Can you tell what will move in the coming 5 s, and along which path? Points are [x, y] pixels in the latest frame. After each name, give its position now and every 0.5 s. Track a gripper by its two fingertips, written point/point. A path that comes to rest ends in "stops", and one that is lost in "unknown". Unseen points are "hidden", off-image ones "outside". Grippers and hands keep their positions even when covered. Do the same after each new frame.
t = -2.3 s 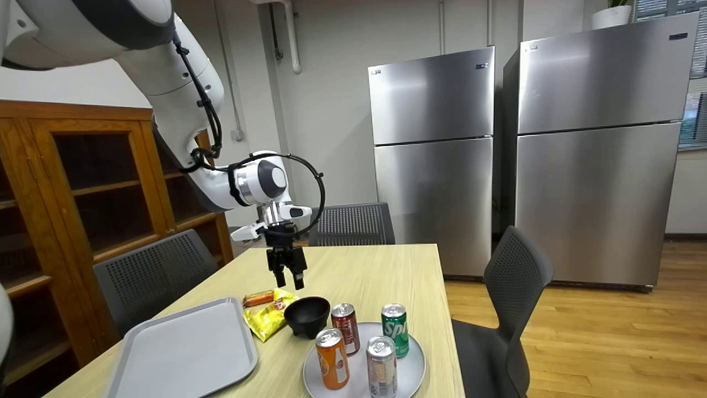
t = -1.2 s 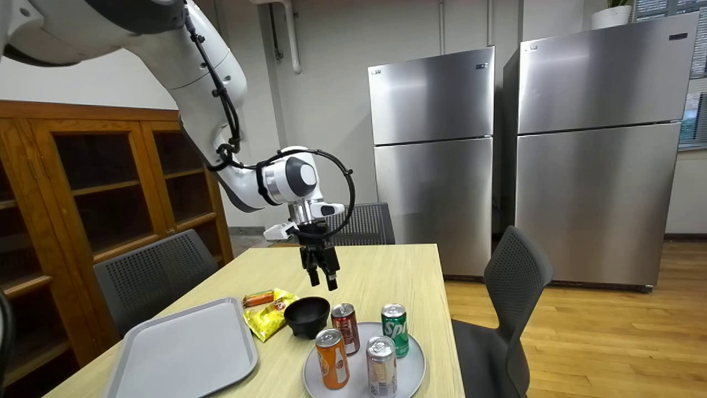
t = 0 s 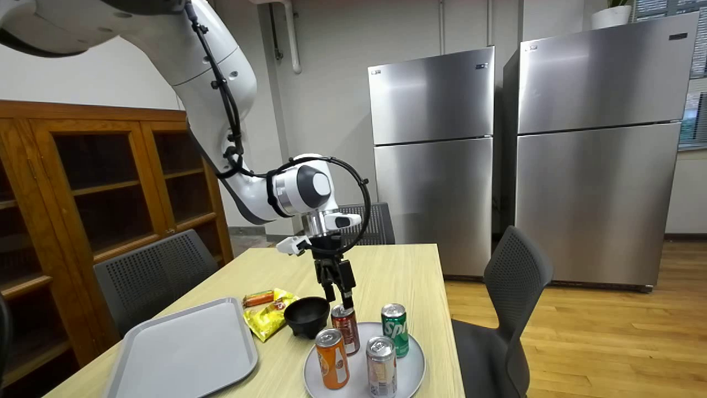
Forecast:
gripper: [350, 307]/[332, 302] [352, 315]/[333, 310] [353, 318]/[334, 312] [354, 323]/[335, 317] [353, 324]/[340, 319] [354, 320]/[341, 315] [355, 297]/[342, 292] [353, 294]/[340, 289] [352, 298]/[333, 290] [355, 310]/[335, 302] [356, 320]/[336, 312]

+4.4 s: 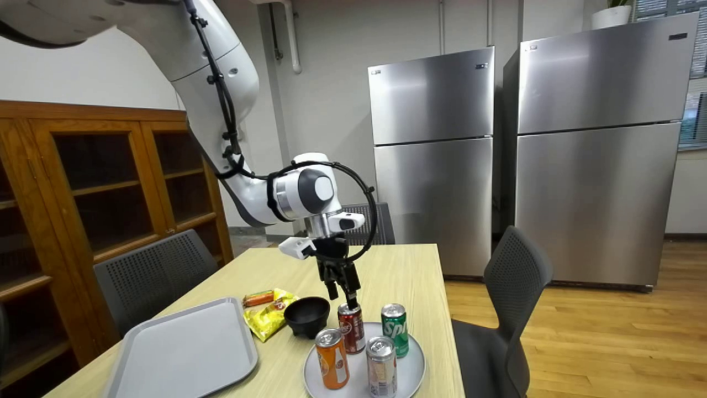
dark red Dr Pepper can: [351, 328] [351, 328] [351, 328] [351, 328] [351, 328] [351, 328] [350, 326] [349, 322] [340, 305] [331, 289] [308, 278]
gripper: [354, 308]/[335, 300] [355, 319]/[336, 310] [358, 324]/[338, 315] [361, 322]/[341, 313] [361, 323]/[341, 313] [362, 323]/[343, 314] [360, 324]/[346, 317] [361, 320]/[347, 313] [362, 301]/[348, 295] [349, 285]/[335, 280] [319, 275]/[305, 270]

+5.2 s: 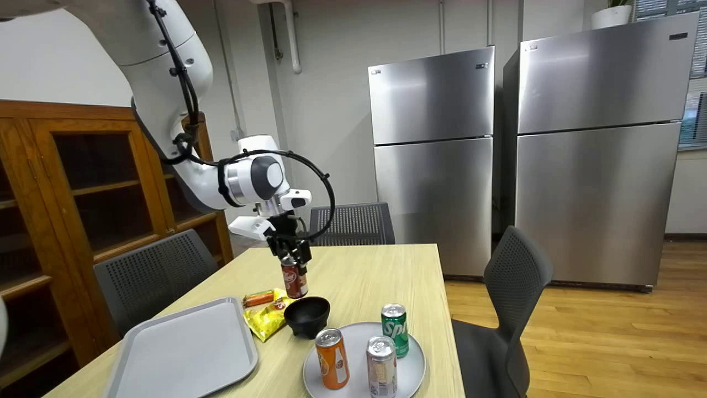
dark red Dr Pepper can: [294, 276] [255, 277] [231, 287] [208, 297] [199, 304] [201, 307] stops
gripper: [305, 274]/[289, 270] [266, 274]/[250, 272] [231, 279]/[214, 278] [214, 289]/[196, 289] [210, 301]/[192, 300] [213, 300]/[193, 300] [216, 286]/[191, 286] [231, 268]/[206, 267] [255, 266]/[231, 265] [273, 274]/[249, 272] [300, 280]/[272, 278]

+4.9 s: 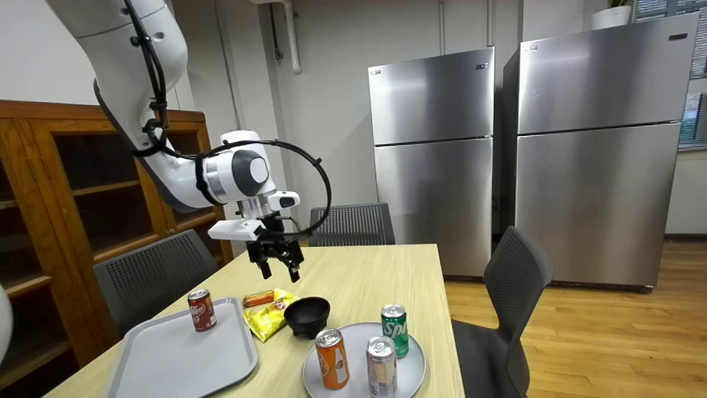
gripper: [296, 279]/[269, 278] [315, 286]/[283, 286] [334, 300]/[299, 298] [337, 301]/[302, 299] [346, 301]/[310, 300] [351, 319]/[314, 319] [351, 330]/[313, 330] [349, 339]/[312, 339] [349, 346]/[312, 346] [345, 349]/[318, 348] [344, 349]/[320, 348]

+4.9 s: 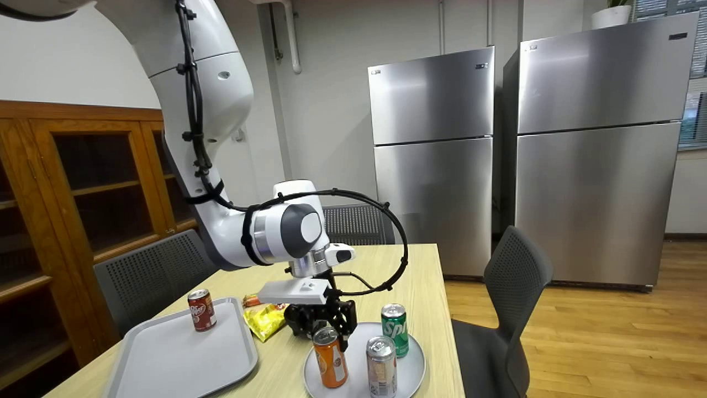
orange soda can: [330, 357] [333, 346] [324, 317] [296, 303] [261, 295] [229, 300] [209, 316] [205, 334] [206, 338] stops
gripper: [344, 349]/[320, 348] [347, 338]/[323, 338] [341, 310]/[318, 309] [315, 287]/[293, 287] [276, 284]/[253, 285] [242, 291]/[218, 295] [224, 307]/[199, 311] [220, 325]/[195, 329] [222, 329]/[197, 333] [239, 309]/[203, 316] [252, 286]/[219, 292]

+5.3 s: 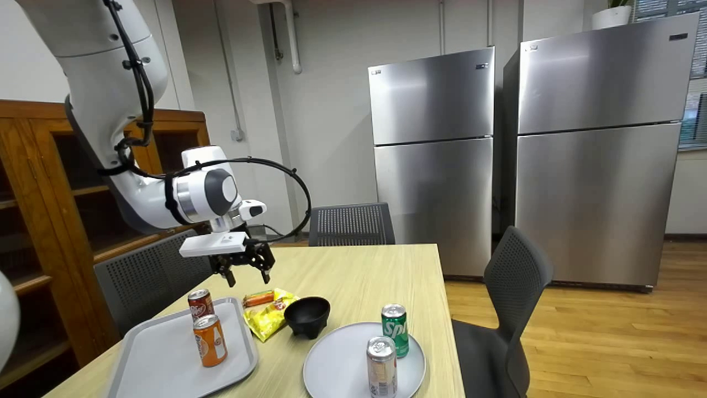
gripper: [267, 280]/[234, 285] [301, 277]/[270, 280] [347, 280]/[314, 281] [386, 286]/[351, 286] [406, 293]/[370, 292] [406, 293]/[370, 293] [404, 306]/[368, 305] [409, 312]/[372, 310] [409, 307]/[372, 306] [411, 311]/[374, 309] [410, 324]/[373, 322]

